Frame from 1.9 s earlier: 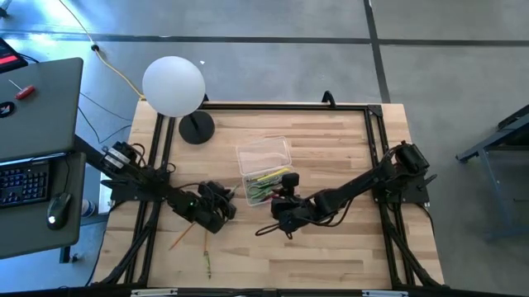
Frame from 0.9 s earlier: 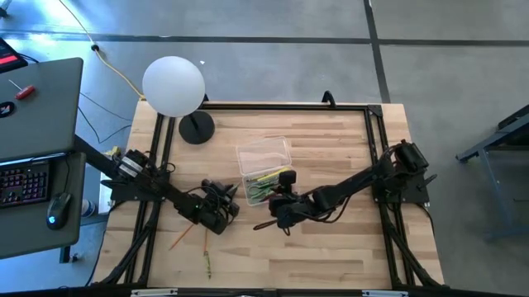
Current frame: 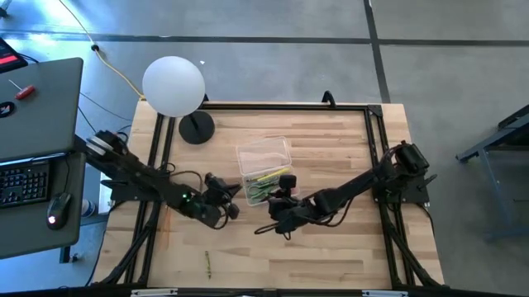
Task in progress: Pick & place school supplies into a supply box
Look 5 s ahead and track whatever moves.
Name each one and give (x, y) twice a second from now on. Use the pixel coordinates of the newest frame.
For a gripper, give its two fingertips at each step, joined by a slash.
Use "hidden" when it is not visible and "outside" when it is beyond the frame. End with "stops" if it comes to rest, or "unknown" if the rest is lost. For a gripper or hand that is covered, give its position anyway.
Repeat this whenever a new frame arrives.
gray pen: (233, 192) (255, 177) (269, 177) (272, 179) stops
yellow-orange pencil: (169, 224) (167, 224) (167, 224) (167, 224) (167, 224) hidden hidden hidden hidden hidden (193, 217)
robot's left gripper: (241, 187)/(241, 187) (262, 177)/(264, 179) (283, 173)/(285, 176) (283, 174)/(285, 177) (252, 172)/(254, 176) (216, 209)/(218, 212) (170, 215)/(175, 217) (161, 210)/(166, 211) (162, 210)/(167, 211) (172, 215)/(176, 216) (200, 207)/(201, 207)
robot's right gripper: (268, 199)/(269, 195) (281, 195)/(282, 191) (287, 194)/(288, 190) (288, 194)/(289, 190) (289, 194)/(290, 190) (281, 199)/(282, 194) (267, 198)/(267, 193) (265, 205)/(265, 200) stops

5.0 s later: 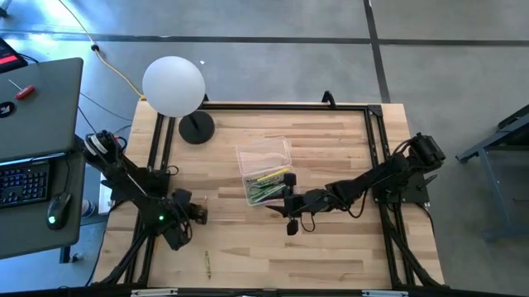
yellow-orange pencil: (193, 217) (212, 204) (214, 202) (215, 200) (216, 200) (234, 194) (263, 183) (269, 183) (269, 186) stops
robot's left gripper: (200, 207)/(201, 207) (218, 194)/(220, 195) (224, 187)/(228, 190) (226, 181)/(230, 184) (228, 182)/(229, 183) (247, 186)/(248, 186) (277, 170)/(278, 172) (294, 172)/(295, 175) (281, 176)/(282, 179) (272, 178)/(274, 182) (216, 189)/(219, 192)
robot's right gripper: (266, 206)/(266, 201) (266, 207)/(266, 202) (266, 207)/(266, 202) (268, 207)/(268, 203) (268, 207)/(268, 203) (267, 208)/(267, 204) (273, 194)/(275, 190) (289, 175)/(292, 172) stops

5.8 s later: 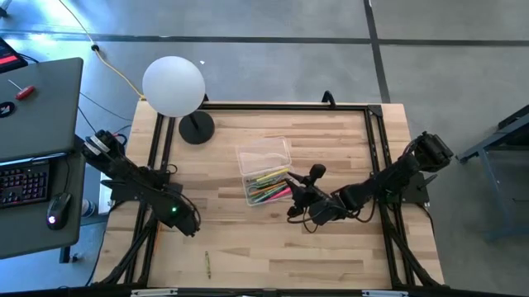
robot's left gripper: (167, 206)/(171, 207) (162, 208)/(166, 209) (161, 210)/(164, 211) (186, 209)/(189, 210) (210, 206)/(213, 208) (214, 214)/(217, 216) (206, 215)/(210, 216) (195, 221)/(199, 222) (196, 218)/(200, 219) (198, 219)/(202, 219) (207, 207)/(211, 207)
robot's right gripper: (285, 178)/(288, 174) (284, 180)/(286, 176) (284, 181)/(286, 177) (284, 181)/(286, 177) (284, 181)/(286, 177) (283, 184)/(285, 180) stops

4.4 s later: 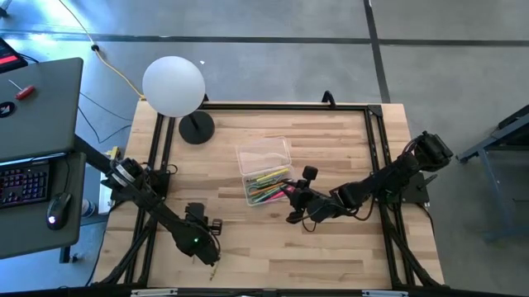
orange pencil: hidden hidden hidden (206, 206) (210, 204) (220, 204) (248, 191) (263, 183) (266, 182) stops
robot's left gripper: (197, 219)/(201, 219) (205, 210)/(209, 210) (209, 196)/(213, 197) (213, 184)/(216, 185) (220, 183)/(221, 184) (233, 187)/(234, 187) (262, 191)/(263, 193) (283, 181)/(284, 183) (283, 171)/(285, 175) (275, 162)/(277, 167) (227, 155)/(228, 158)
robot's right gripper: (281, 188)/(282, 183) (280, 185)/(282, 181) (279, 182)/(280, 178) (279, 180)/(280, 176) (278, 176)/(280, 172) (278, 176)/(280, 172) (287, 170)/(289, 166) (304, 185)/(305, 180) (303, 185)/(305, 181) (297, 190)/(299, 186) (276, 202)/(276, 197)

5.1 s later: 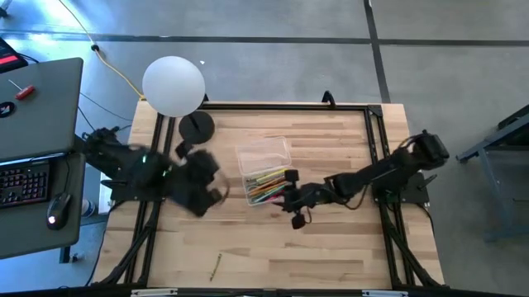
robot's left gripper: (219, 164)/(221, 166) (206, 198)/(207, 199) (200, 196)/(206, 201) (202, 197)/(209, 203) (203, 197)/(210, 204) (203, 197)/(210, 204) (203, 197)/(210, 204) (204, 196)/(211, 202) (210, 207)/(216, 213) (219, 242)/(224, 247) (214, 254)/(219, 259)
robot's right gripper: (273, 203)/(273, 198) (265, 194)/(264, 189) (256, 194)/(254, 187) (257, 193)/(256, 186) (257, 192)/(256, 186) (259, 191)/(258, 187) (258, 188)/(258, 186) (265, 183)/(264, 181) (265, 182)/(264, 178) (267, 177)/(266, 174) (265, 177)/(264, 173)

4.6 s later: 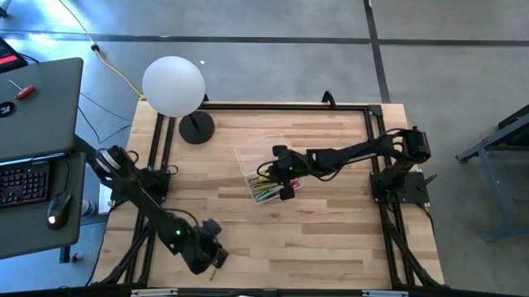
light green pen: (216, 267) (216, 267) hidden hidden hidden hidden hidden hidden hidden hidden (234, 220)
robot's left gripper: (219, 248)/(225, 253) (213, 258)/(219, 264) (214, 257)/(219, 263) (219, 252)/(219, 252) (235, 221)/(237, 223) (238, 212)/(242, 216) (240, 213)/(244, 217) (241, 212)/(245, 216) (238, 209)/(241, 213) stops

